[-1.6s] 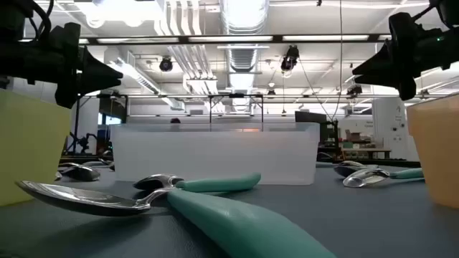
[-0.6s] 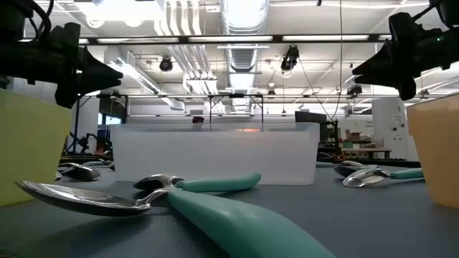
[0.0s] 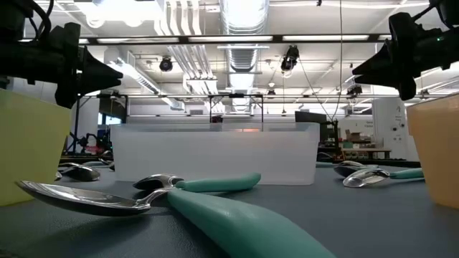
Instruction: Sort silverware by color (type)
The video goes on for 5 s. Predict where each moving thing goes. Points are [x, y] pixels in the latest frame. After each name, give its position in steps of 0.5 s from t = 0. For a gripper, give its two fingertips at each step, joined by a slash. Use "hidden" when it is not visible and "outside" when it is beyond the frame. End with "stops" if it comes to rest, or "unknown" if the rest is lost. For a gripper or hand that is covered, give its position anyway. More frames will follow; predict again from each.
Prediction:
robot's left gripper: [121, 82]/[123, 77] [121, 82]/[123, 77] [121, 82]/[123, 77] [121, 82]/[123, 77] [121, 82]/[123, 77] [121, 82]/[123, 77] [121, 82]/[123, 77] [120, 87]/[122, 81] [122, 97]/[124, 92] [122, 103]/[125, 99] [122, 110]/[125, 107]
robot's right gripper: [351, 83]/[353, 88] [351, 83]/[353, 88] [351, 83]/[353, 88] [350, 82]/[353, 87] [353, 85]/[357, 91] [350, 85]/[355, 90] [363, 86]/[368, 89] [362, 110]/[363, 111] [352, 135]/[347, 135] [363, 154]/[352, 154] [376, 179]/[363, 179]

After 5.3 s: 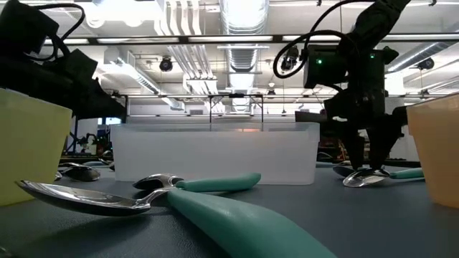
green-handled spoon: [356, 170] [351, 171] [349, 171] [350, 171] [352, 171] [357, 165] [323, 121] [251, 68] [240, 113] [233, 174] [233, 174]
robot's right gripper: [377, 184]/[364, 183] [356, 164]/[346, 163] [352, 165]/[352, 165] [355, 165]/[349, 165] [365, 181]/[356, 181] [364, 173]/[361, 173] [321, 127]/[321, 126] [238, 63]/[239, 64] [230, 92]/[232, 97] [336, 105]/[336, 109] [423, 135]/[414, 135]

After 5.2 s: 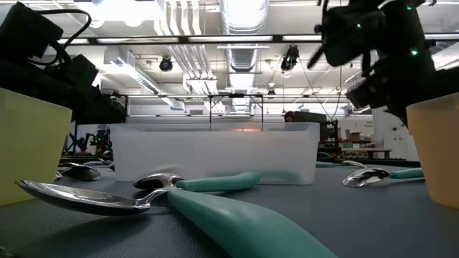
green-handled spoon: [384, 176] [384, 176] [374, 176] [354, 176] stops
robot's left gripper: [121, 122]/[124, 119] [121, 122]/[124, 120] [121, 123]/[124, 121] [120, 126]/[123, 124] [120, 126]/[123, 124] [124, 118]/[127, 116] [127, 113]/[129, 110] [127, 113]/[130, 109] [134, 99]/[135, 93] [143, 66]/[145, 60] [89, 119]/[89, 118]
robot's right gripper: [444, 147]/[433, 145] outside/[451, 169] outside/[450, 178] outside outside outside outside outside [435, 43]/[418, 52] [365, 76]/[363, 78] [351, 89]/[352, 90]

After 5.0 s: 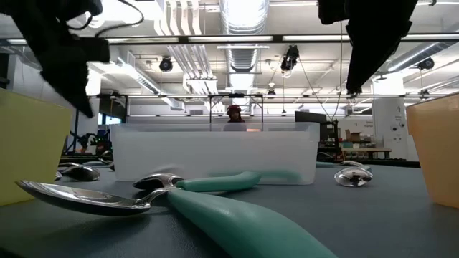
metal spoon: [69, 168] [69, 168] [69, 168] [69, 168] [69, 168] [69, 168] [78, 156] [125, 102] [174, 67] [224, 31] [237, 21]
robot's left gripper: [89, 119]/[89, 118] [68, 145]/[69, 143] [42, 161]/[44, 162] [29, 168]/[30, 170] [35, 162]/[36, 163] [18, 175]/[18, 177] [34, 170]/[34, 170] [138, 94]/[138, 94] [214, 28]/[214, 28] [236, 24]/[236, 24] [241, 17]/[241, 17]
robot's right gripper: [351, 89]/[352, 90] [355, 95]/[357, 96] [355, 96]/[357, 96] [355, 95]/[357, 96] [355, 95]/[357, 96] [357, 98]/[358, 98] [356, 100]/[358, 101] [257, 55]/[266, 62] [228, 27]/[236, 37] [222, 22]/[230, 34] [224, 27]/[231, 37]

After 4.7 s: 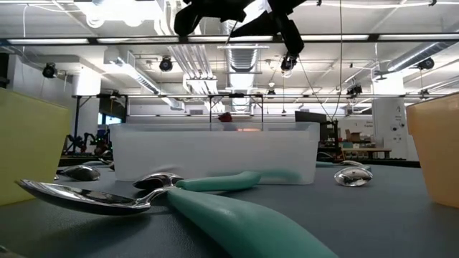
metal spoon: [235, 24] [237, 19] [240, 14] [258, 11] [326, 6] hidden hidden hidden hidden hidden hidden
robot's left gripper: [243, 17]/[243, 17] [241, 17]/[241, 17] [239, 18]/[239, 18] [224, 20]/[225, 18] [170, 34]/[170, 33] [125, 36]/[124, 34] [50, 73]/[46, 69] [24, 143]/[14, 143] [16, 165]/[6, 166] [19, 158]/[9, 158] [11, 172]/outside
robot's right gripper: [223, 25]/[231, 36] [227, 31]/[229, 35] [229, 35]/[229, 36] [243, 34]/[244, 35] [387, 13]/[387, 13] outside outside outside outside outside outside

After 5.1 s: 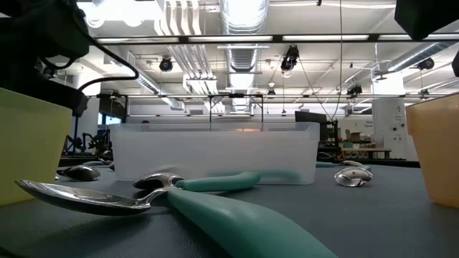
green-handled spoon: [66, 173] [71, 154] [90, 109] [137, 124] [219, 174] stops
orange plastic bin: [437, 149] [437, 149] [437, 149] [437, 149] [437, 149] [437, 149] [432, 149] stops
robot's left gripper: [10, 178]/outside [28, 170]/[27, 170] [96, 95]/[96, 95] [186, 35]/[186, 35] [161, 49]/[161, 49] [5, 111]/[5, 111] outside outside outside outside [51, 118]/[51, 118]
robot's right gripper: outside outside outside outside outside outside outside outside outside outside [390, 56]/[392, 71]

